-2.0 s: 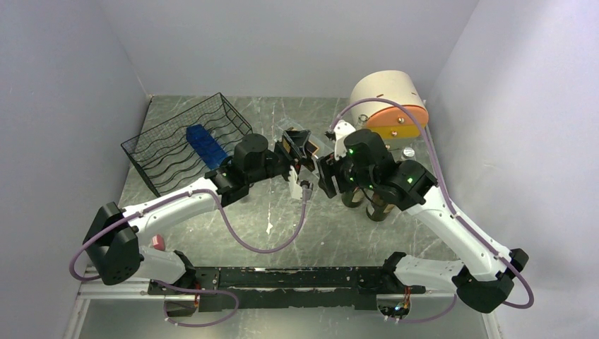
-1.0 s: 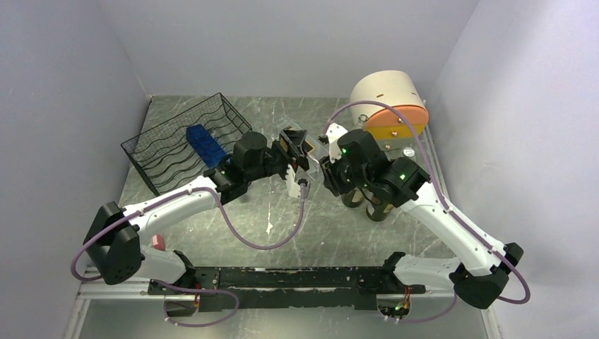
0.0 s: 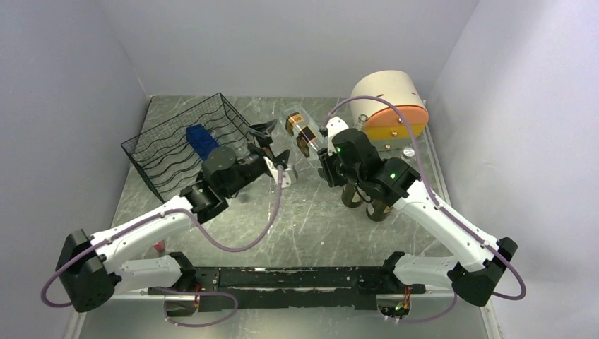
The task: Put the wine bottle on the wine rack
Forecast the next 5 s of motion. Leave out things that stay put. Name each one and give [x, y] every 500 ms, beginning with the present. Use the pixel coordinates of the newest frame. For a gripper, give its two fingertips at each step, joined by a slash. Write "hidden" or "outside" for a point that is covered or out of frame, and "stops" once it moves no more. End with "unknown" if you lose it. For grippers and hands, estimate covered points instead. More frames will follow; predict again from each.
clear square bottle with black and gold label: [303, 135] [272, 161] [243, 188] [230, 198] [221, 195] [215, 191] [213, 191] [209, 190] [205, 186] [200, 181] [194, 174]
robot's left gripper: [278, 121]/[289, 149] [219, 85]/[256, 106] [191, 103]/[229, 115] [197, 108]/[234, 119] [204, 110]/[240, 121] [205, 112]/[241, 123] [204, 114]/[240, 125] [202, 113]/[238, 125] [195, 109]/[233, 121] stops
robot's right gripper: [325, 171]/[333, 167] [302, 187]/[309, 181] [260, 216]/[265, 210] [245, 215]/[251, 210] [246, 212]/[252, 208] [236, 206]/[242, 203] [235, 207]/[241, 203] [231, 209]/[237, 206] [223, 203]/[230, 200] [218, 198]/[225, 196] [203, 192]/[209, 190]

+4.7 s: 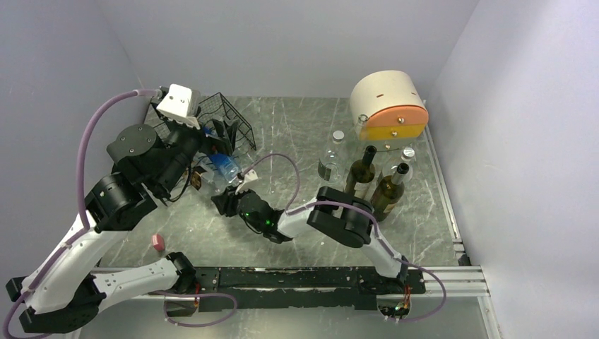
clear square bottle with black and gold label: [198, 179] [191, 171] [187, 166] [183, 161] [184, 162] [186, 163] [186, 163] [186, 163] [186, 163] [197, 160] [213, 156]
black wire wine rack: [187, 144] [187, 142] [187, 142] [187, 142] [187, 142] [187, 142] [187, 142] [187, 142] [187, 142] [198, 141] [214, 138]
blue square glass bottle: [217, 155] [215, 155] [215, 155] [215, 155] [215, 156] [215, 158] [215, 158] [215, 158] [215, 158] [225, 155] [241, 151]
robot's left gripper: [201, 107]/[238, 119] [196, 111]/[232, 122] [196, 112]/[233, 124] [199, 112]/[235, 124] [197, 112]/[234, 124] [201, 113]/[235, 119] [225, 124]/[243, 121] [239, 118]/[251, 115] [242, 120]/[250, 118] [252, 119]/[256, 118] [277, 119]/[281, 118]
robot's right gripper: [212, 196]/[219, 194] [199, 188]/[206, 186] [199, 183]/[206, 181] [180, 175]/[199, 168] [196, 179]/[216, 171] [238, 166]/[256, 163] [271, 170]/[284, 167] [283, 157]/[297, 154] [290, 152]/[304, 150] [311, 141]/[324, 141] [357, 132]/[377, 137]

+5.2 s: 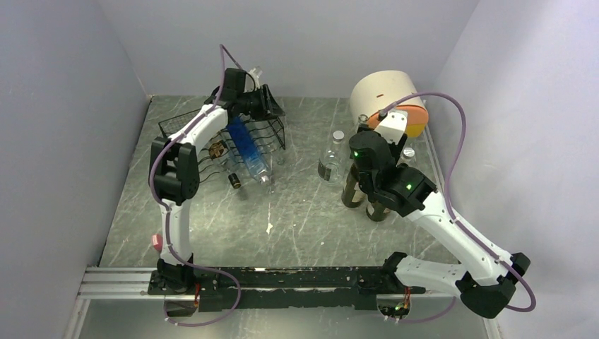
dark green wine bottle with white label: [358, 180] [358, 180] [357, 181] [337, 184] [314, 184] [299, 184] [296, 186] [297, 183] [297, 154] [296, 128] [294, 127]
robot's left gripper: [279, 118]/[287, 115] [270, 96]/[282, 95] [260, 111]/[279, 115] [270, 143]/[289, 157] [285, 167]/[296, 189] [291, 176]/[298, 200] [298, 179]/[300, 205] [301, 180]/[301, 204] [298, 145]/[304, 172] [290, 105]/[296, 132] [291, 106]/[290, 126]
robot's right gripper: [364, 139]/[386, 145] [368, 150]/[383, 153] [364, 153]/[374, 153] [343, 158]/[352, 155] [319, 157]/[326, 153] [307, 150]/[313, 145] [298, 154]/[303, 146] [299, 155]/[303, 146] [316, 141]/[334, 124] [334, 136]/[353, 117] [320, 152]/[340, 138]

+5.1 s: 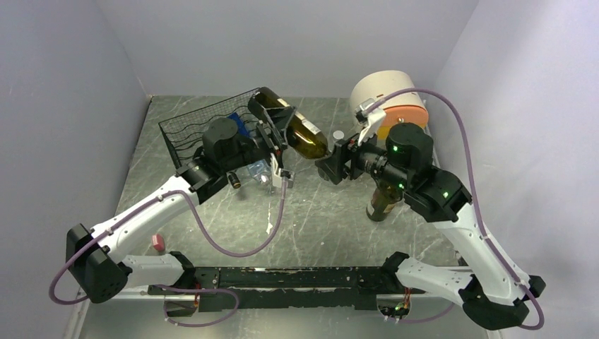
dark green wine bottle with white label: [293, 127] [295, 133] [296, 134] [294, 134] [299, 131] [324, 117] [297, 137] [242, 195] [224, 199] [215, 194] [209, 187]
robot's left gripper: [296, 110]/[292, 128] [302, 118]/[296, 135] [302, 119]/[295, 136] [302, 120]/[295, 137] [304, 115]/[298, 136] [302, 105]/[302, 130] [250, 57]/[285, 83] [226, 96]/[260, 109] [207, 118]/[242, 128] [201, 123]/[236, 131] [196, 129]/[230, 130]
robot's right gripper: [317, 161]/[337, 147] [316, 171]/[335, 156] [315, 180]/[327, 171] [316, 174]/[321, 170] [321, 171]/[328, 166] [335, 160]/[343, 157] [311, 176]/[318, 172] [266, 226]/[271, 220] [252, 236]/[258, 231] [235, 226]/[241, 222] [224, 221]/[232, 218]

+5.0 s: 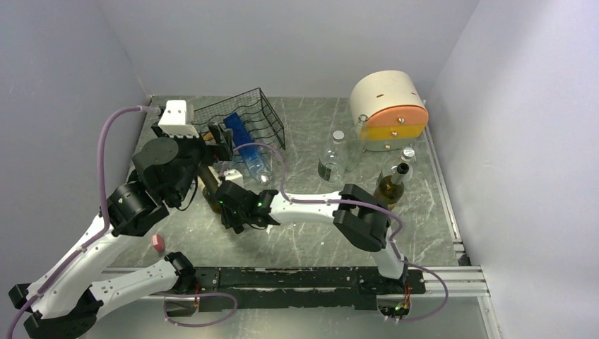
dark green wine bottle with white label: [209, 186] [203, 181] [198, 175] [196, 168] [193, 162] stops
robot's left gripper: [195, 129]/[230, 129] [178, 132]/[212, 131] [190, 130]/[224, 131] [191, 129]/[226, 130] [195, 130]/[229, 132] [196, 129]/[230, 131] [190, 126]/[225, 128] [187, 129]/[221, 131] [202, 135]/[235, 138] [218, 134]/[249, 139] [232, 133]/[262, 140]
robot's right gripper: [223, 221]/[231, 218] [204, 212]/[212, 209] [196, 199]/[203, 198] [191, 191]/[202, 189] [195, 185]/[204, 184] [190, 187]/[209, 183] [194, 180]/[213, 176] [243, 158]/[264, 157] [332, 130]/[356, 136] [393, 136]/[416, 147] [398, 160]/[410, 166]

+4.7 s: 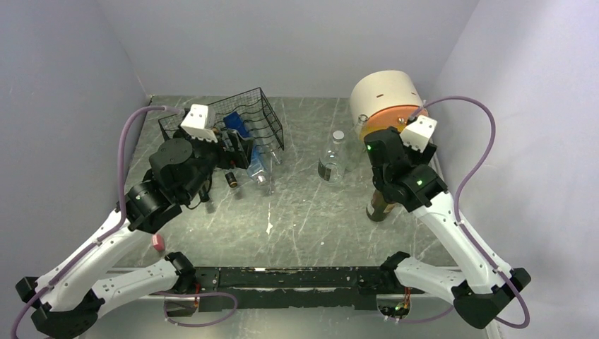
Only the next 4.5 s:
olive wine bottle with brown label and silver neck: [386, 195] [383, 194] [379, 192] [363, 190] [326, 190] [306, 193] [299, 192] [293, 192] [293, 184] [301, 159]
robot's left gripper: [222, 133]/[253, 139] [236, 132]/[266, 139] [246, 132]/[274, 141] [258, 152]/[283, 164] [281, 179]/[296, 200] [288, 183]/[299, 206] [289, 182]/[299, 206] [294, 187]/[301, 213] [295, 184]/[301, 207] [303, 140]/[310, 166]
robot's right gripper: [396, 147]/[419, 157] [399, 164]/[408, 168] [394, 166]/[403, 169] [368, 163]/[377, 163] [329, 163]/[336, 160] [312, 159]/[319, 155] [306, 158]/[311, 153] [298, 160]/[301, 154] [298, 164]/[305, 151] [322, 138]/[340, 126]

